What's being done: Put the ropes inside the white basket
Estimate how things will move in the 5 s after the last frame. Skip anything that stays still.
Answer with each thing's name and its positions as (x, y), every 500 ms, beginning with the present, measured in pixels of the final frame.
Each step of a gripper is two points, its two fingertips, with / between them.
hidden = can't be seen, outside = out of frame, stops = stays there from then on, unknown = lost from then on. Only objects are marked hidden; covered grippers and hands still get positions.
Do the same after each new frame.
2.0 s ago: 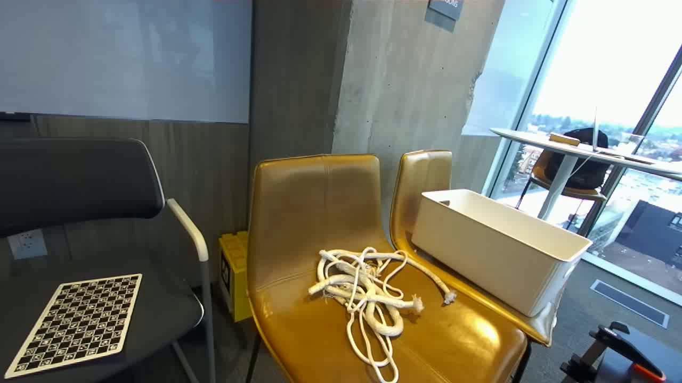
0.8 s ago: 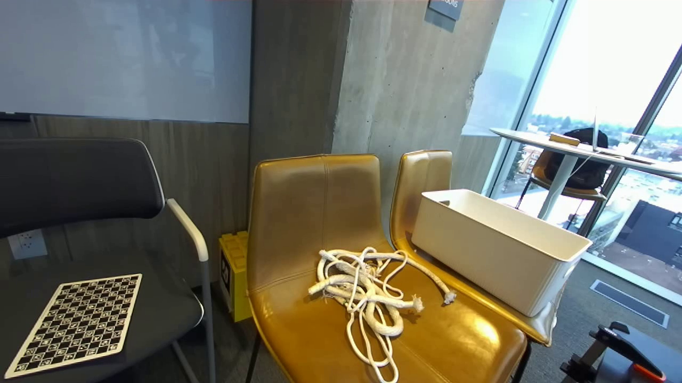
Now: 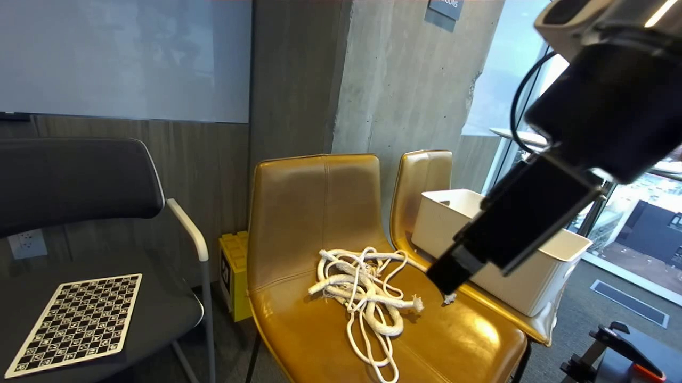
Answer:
thick white rope with frayed ends: (385, 281) (385, 281) (385, 281) (385, 281) (385, 281) (385, 281) (387, 289) (392, 307) (397, 316) (399, 318) (400, 305)
thick curled white rope: (360, 290) (360, 290) (360, 290) (360, 290) (360, 290) (360, 290) (364, 297) (373, 315) (383, 303) (408, 239) (455, 167)
thin white rope: (369, 307) (369, 307) (369, 307) (369, 307) (369, 307) (369, 307) (372, 315) (381, 327) (385, 322) (397, 280) (426, 232)
gripper: (461, 246)/(439, 281) (381, 239)/(351, 277) (350, 257)/(322, 291) (368, 246)/(345, 272) (367, 276)/(344, 302) (377, 266)/(354, 288) (385, 289)/(362, 312) (387, 310)/(375, 323) (394, 324)/(394, 324) (410, 225)/(410, 225) (463, 149)/(463, 149)

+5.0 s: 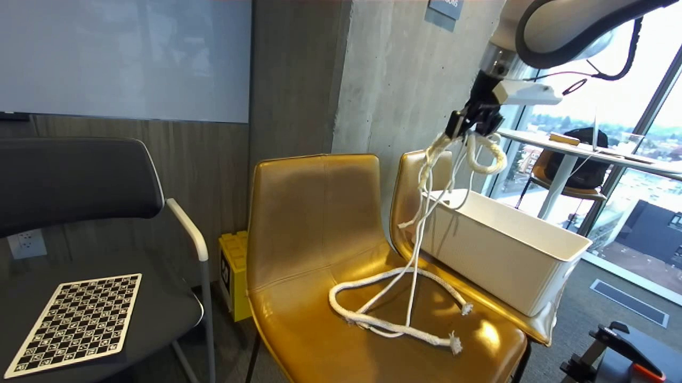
thick curled white rope: (455, 167) (528, 122) (549, 111) (532, 152) (516, 184) (505, 206) hidden hidden hidden hidden hidden
thin white rope: (426, 232) (481, 177) (500, 163) (490, 186) (482, 201) (474, 213) (464, 224) (460, 228) (460, 228) hidden hidden
gripper: (463, 149)/(463, 149) (538, 100)/(538, 100) (573, 77)/(573, 77) (522, 145)/(522, 145) (521, 176)/(517, 176) (512, 151)/(494, 151) (490, 163)/(466, 164) (440, 235)/(419, 256) (379, 260)/(354, 291) (390, 288)/(369, 317) (399, 312)/(379, 341)

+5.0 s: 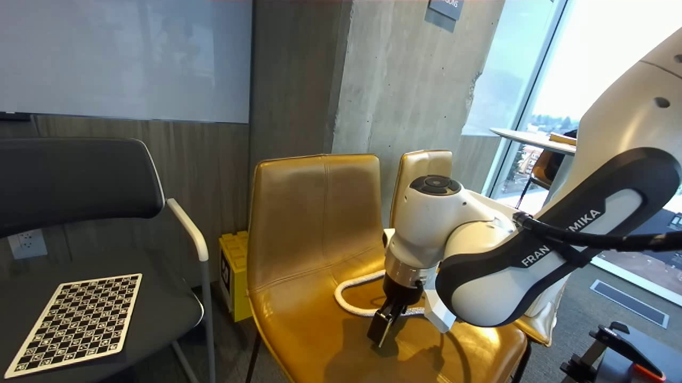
thick white rope with frayed ends: (403, 294) (403, 294) (403, 294) (403, 294) (400, 301) (407, 276) (419, 251) (439, 228) (458, 204) (474, 177) (486, 146)
gripper: (399, 312)/(379, 341) (397, 305)/(377, 332) (398, 297)/(378, 323) (400, 309)/(384, 330) (394, 322)/(390, 328) (390, 304)/(390, 304) (404, 228)/(404, 228) (418, 211)/(418, 211) (466, 155)/(466, 155) (500, 116)/(500, 116) (515, 92)/(515, 92)

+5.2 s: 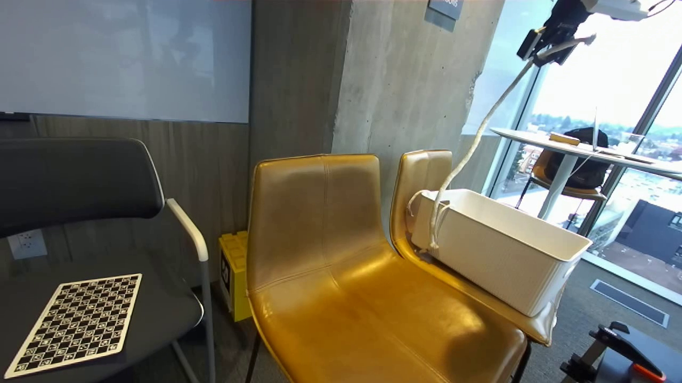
thick white rope with frayed ends: (491, 134) (534, 100) (528, 110) (507, 137) (510, 161) (515, 169) hidden hidden hidden hidden hidden
gripper: (532, 74)/(532, 74) (579, 33)/(579, 33) (547, 50)/(547, 50) (535, 108)/(535, 108) (533, 134)/(532, 134) (537, 138)/(525, 138) (541, 137)/(516, 135) (499, 136)/(479, 136) (447, 129)/(432, 146) (427, 154)/(421, 183) (445, 182)/(452, 213)

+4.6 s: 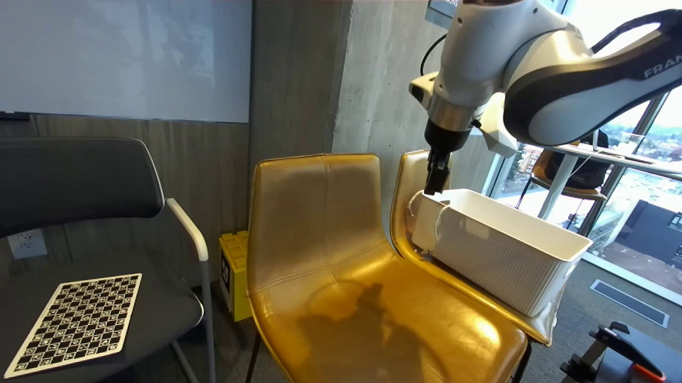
gripper: (431, 161)/(428, 191) (446, 185)/(456, 216) (441, 197)/(457, 227) (429, 206)/(446, 234) (431, 205)/(448, 231) (440, 206)/(453, 225) (445, 214)/(448, 219) (443, 198)/(444, 199) (489, 170)/(490, 171) (521, 221)/(523, 228) (499, 213)/(498, 231)

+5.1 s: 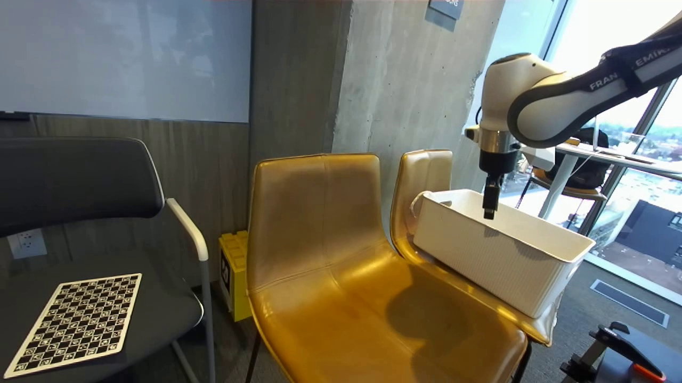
gripper: (494, 199)/(489, 218) (463, 168)/(450, 183) (424, 166)/(407, 179) (431, 163)/(415, 177) (434, 177)/(418, 191) (431, 180)/(416, 195) (424, 182)/(409, 197) (427, 187)/(412, 202) (430, 193)/(418, 206) (426, 195)/(420, 201) (423, 202)/(422, 203)

